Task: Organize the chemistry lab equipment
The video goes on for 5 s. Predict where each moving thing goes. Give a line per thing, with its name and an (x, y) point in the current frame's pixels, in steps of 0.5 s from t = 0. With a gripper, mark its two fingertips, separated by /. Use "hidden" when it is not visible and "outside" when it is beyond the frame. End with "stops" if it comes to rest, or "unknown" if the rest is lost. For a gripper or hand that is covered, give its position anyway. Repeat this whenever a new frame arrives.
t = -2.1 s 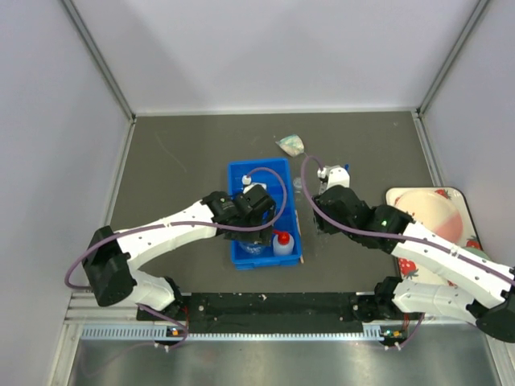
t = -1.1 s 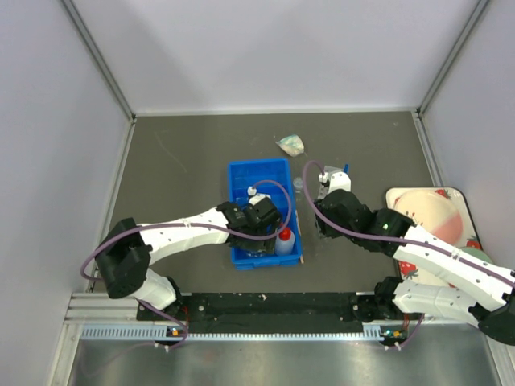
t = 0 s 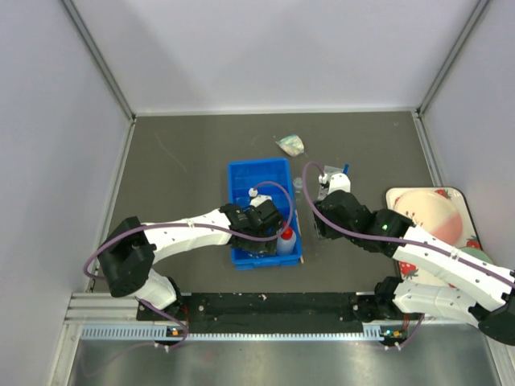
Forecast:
robot's left gripper: (245, 247)/(270, 251) (245, 247)/(270, 251) (244, 246)/(271, 250) (246, 244)/(273, 248) (244, 242)/(272, 247) (241, 238)/(270, 243) (229, 227)/(258, 234) (218, 219)/(248, 228) stops
robot's right gripper: (317, 224)/(333, 220) (317, 224)/(334, 219) (318, 224)/(334, 220) (318, 226)/(334, 221) (311, 228)/(327, 223) (302, 221)/(319, 215) (304, 188)/(323, 186) (291, 179)/(310, 176) (292, 180)/(311, 177) (293, 180)/(311, 177) (299, 192)/(317, 188)

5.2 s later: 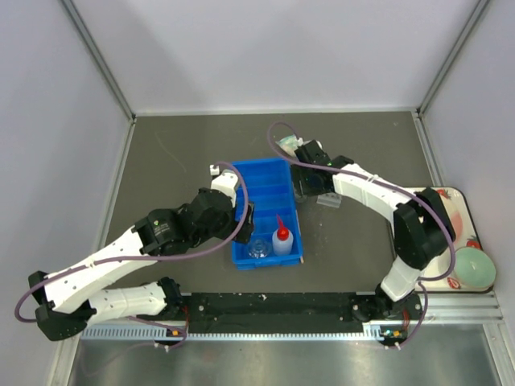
small clear glass jar: (300, 193) (300, 195) (299, 194) (299, 194) (299, 193) (300, 191) (293, 178) hidden hidden hidden hidden
robot's left gripper: (223, 217)/(252, 226) (223, 217)/(252, 226) (218, 216)/(248, 225) (218, 215)/(247, 225) (218, 215)/(247, 225) (218, 216)/(248, 225) (219, 218)/(248, 227) (212, 219)/(240, 228) (208, 222)/(236, 231) stops
robot's right gripper: (300, 194)/(318, 191) (293, 195)/(311, 191) (289, 190)/(307, 187) (292, 192)/(308, 188) (294, 191)/(306, 188) (297, 191)/(309, 188) (286, 175)/(299, 171) (264, 192)/(276, 186) (263, 209)/(275, 203) (269, 222)/(281, 217) (262, 222)/(274, 217)

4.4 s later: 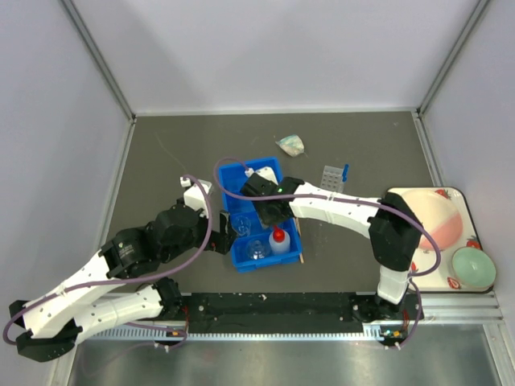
small clear glass jar: hidden hidden hidden hidden hidden (273, 207) (274, 215) hidden hidden hidden (269, 218)
robot's right gripper: (269, 222)/(281, 217) (263, 222)/(275, 217) (263, 222)/(274, 217) (261, 222)/(273, 216) (260, 212)/(272, 206) (261, 202)/(273, 196) (271, 212)/(282, 206) (268, 220)/(280, 215) (264, 222)/(276, 217) (263, 223)/(276, 218) (261, 220)/(278, 213)

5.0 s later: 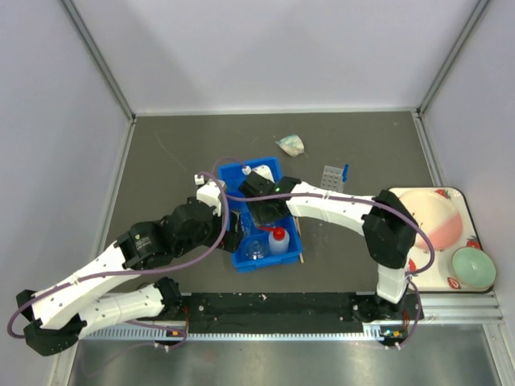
small plastic bag with pale contents: (291, 146) hidden (291, 146) (291, 146) (291, 146) (285, 147) (288, 150) (291, 145) (279, 153) (258, 177) (258, 179)
robot's left gripper: (215, 224)/(243, 234) (220, 222)/(248, 232) (226, 212)/(254, 220) (224, 210)/(252, 216) (224, 210)/(251, 215) (223, 208)/(250, 213) (221, 210)/(248, 215) (221, 210)/(248, 215) (217, 210)/(244, 215) (213, 212)/(239, 217) (211, 214)/(237, 219)
robot's right gripper: (261, 221)/(278, 214) (262, 182)/(283, 175) (295, 140)/(316, 138) (288, 142)/(306, 142) (283, 137)/(300, 137) (287, 143)/(293, 144) (291, 147)/(291, 147) (299, 140)/(299, 140) (284, 148)/(284, 148) (258, 174)/(258, 174) (257, 170)/(257, 170)

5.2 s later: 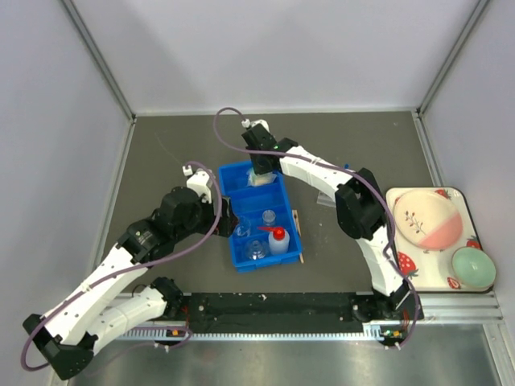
blue compartment bin: (260, 214) (260, 214) (260, 214) (260, 214) (259, 214) (255, 214) (249, 215) (243, 215) stops
wash bottle with red nozzle: (278, 240) (278, 240) (278, 240) (278, 240) (277, 241) (272, 243) (262, 246) (256, 246) stops
round clear glass flask: (257, 249) (257, 249) (257, 249) (257, 249) (254, 249) (249, 250) (239, 250) (233, 249) stops
clear glass beaker: (242, 227) (242, 227) (242, 227) (242, 227) (241, 227) (237, 226) (230, 225) (226, 225) stops
small clear glass jar: (269, 218) (269, 218) (270, 218) (270, 218) (268, 218) (264, 219) (257, 221) (252, 221) stops
small plastic bag with pale contents: (262, 177) (259, 179) (259, 180) (259, 180) (259, 180) (258, 181) (257, 182) (254, 181) stops
wooden test tube clamp: (299, 236) (299, 236) (299, 236) (299, 236) (298, 237) (296, 237) (295, 237) (295, 237) (294, 237) (293, 235) (304, 222)
robot's left gripper: (211, 214)/(237, 220) (211, 215)/(238, 220) (213, 215)/(240, 221) (215, 205)/(243, 210) (217, 205)/(244, 211) (216, 205)/(244, 211) (214, 207)/(241, 213) (213, 209)/(240, 215) (212, 210)/(239, 216) (210, 210)/(238, 216) (207, 210)/(234, 217)
robot's right gripper: (261, 169)/(261, 169) (259, 177)/(268, 175) (262, 166)/(274, 163) (300, 198)/(314, 195) (316, 235)/(330, 233) (301, 244)/(315, 240) (288, 236)/(303, 232) (288, 233)/(303, 229) (289, 227)/(299, 225) (292, 225)/(293, 225) (301, 205)/(302, 205)

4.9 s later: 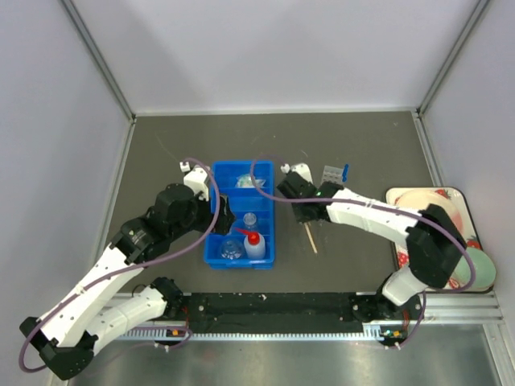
wooden test tube clamp: (307, 227) (285, 198) (259, 192) (241, 195) (240, 204) stops
robot's left gripper: (207, 210)/(234, 217) (209, 211)/(235, 219) (206, 214)/(233, 223) (206, 215)/(232, 224) (205, 216)/(231, 225) (204, 215)/(230, 225) (205, 215)/(231, 225) (205, 216)/(231, 225) (205, 216)/(231, 225) (202, 209)/(229, 219) (198, 202)/(226, 211)
robot's right gripper: (305, 214)/(306, 214) (276, 183)/(276, 183) (245, 184)/(246, 183) (230, 193)/(230, 193) (230, 201)/(230, 200) (230, 205)/(231, 204) (231, 206)/(231, 205) (235, 206)/(235, 205) (234, 202)/(235, 198) (235, 171)/(238, 165) (297, 150)/(327, 135)

